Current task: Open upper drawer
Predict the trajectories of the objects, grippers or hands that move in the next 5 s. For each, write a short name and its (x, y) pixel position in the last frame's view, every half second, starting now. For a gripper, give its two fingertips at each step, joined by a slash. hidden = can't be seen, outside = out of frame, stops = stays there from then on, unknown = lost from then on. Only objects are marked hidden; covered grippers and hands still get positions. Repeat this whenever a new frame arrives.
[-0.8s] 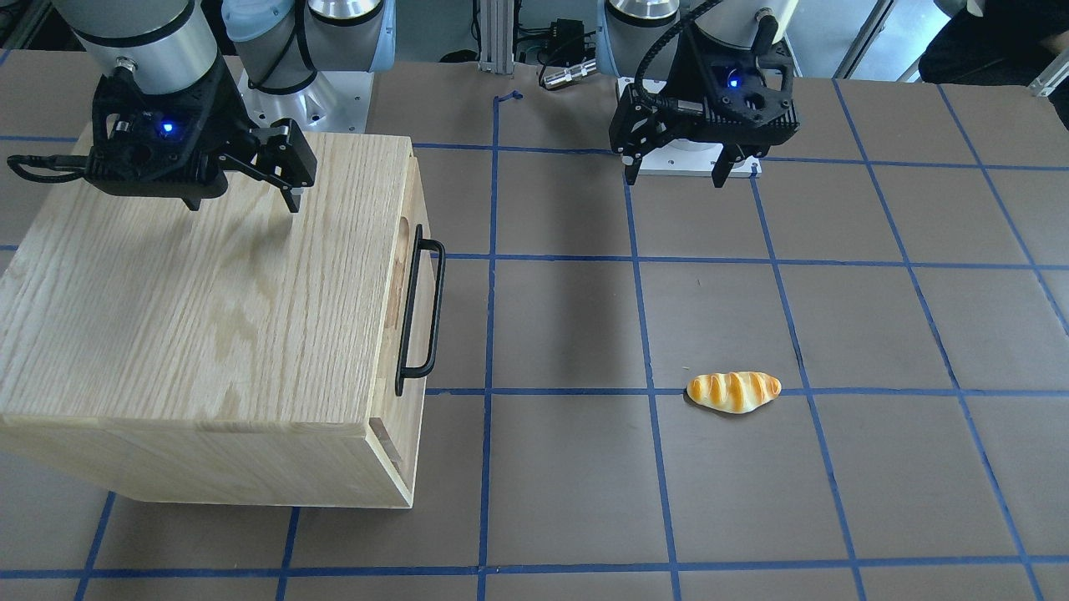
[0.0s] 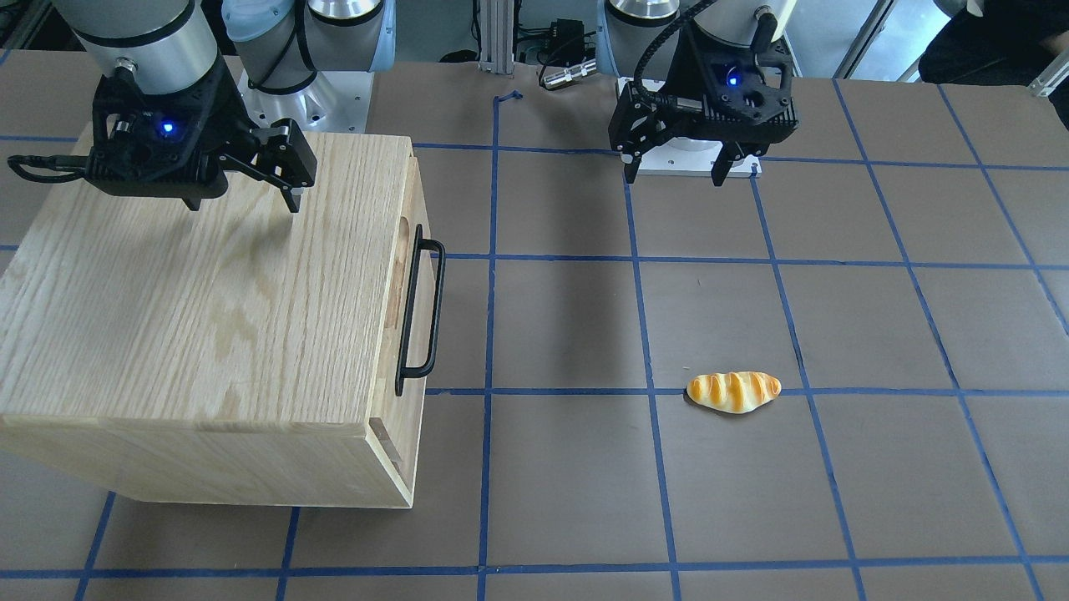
wooden upper drawer with black handle: (287, 316) (287, 316) (287, 316) (287, 316) (287, 316) (303, 316) (327, 316) (352, 316) (368, 316) (384, 316) (393, 316)
robot's left gripper: (712, 181)/(633, 180) (710, 188)/(631, 187) (684, 216)/(607, 212) (567, 265)/(492, 252) (519, 298)/(445, 279) (500, 319)/(427, 296) (512, 329)/(441, 309) (568, 329)/(495, 313) (646, 323)/(574, 307) (658, 318)/(587, 305) (606, 319)/(535, 304)

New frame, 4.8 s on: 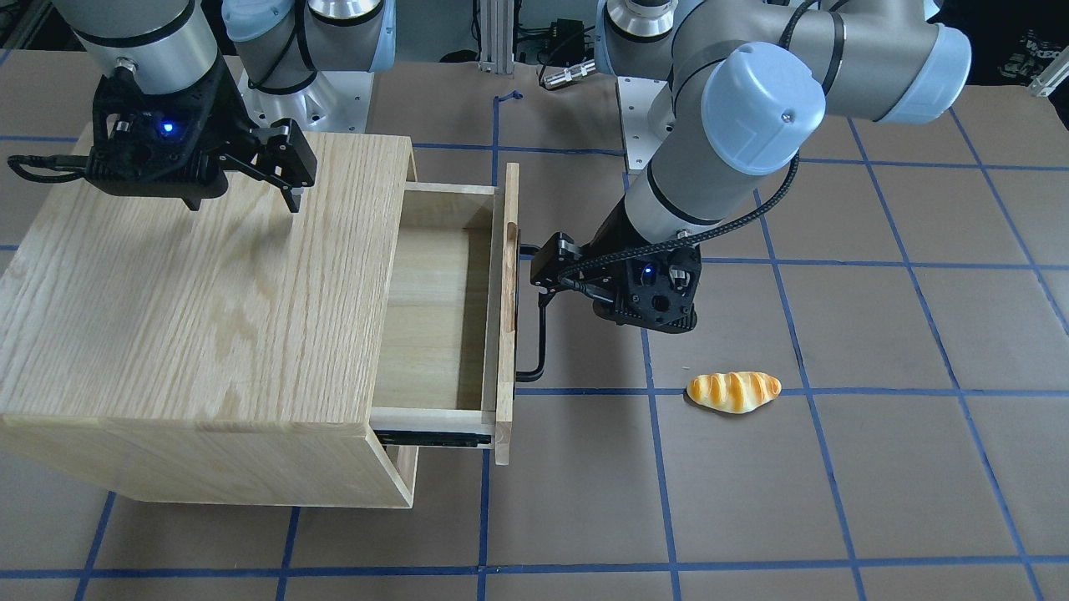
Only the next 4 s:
wooden upper drawer with black handle: (393, 316) (393, 316) (406, 316) (443, 317) (471, 317) (489, 317) (503, 317) stops
robot's left gripper: (619, 317)/(548, 302) (605, 324)/(534, 308) (625, 327)/(555, 312) (657, 326)/(586, 313) (697, 333)/(627, 321) (727, 317)/(657, 307) (767, 225)/(689, 219) (786, 199)/(706, 199) (793, 214)/(711, 214)

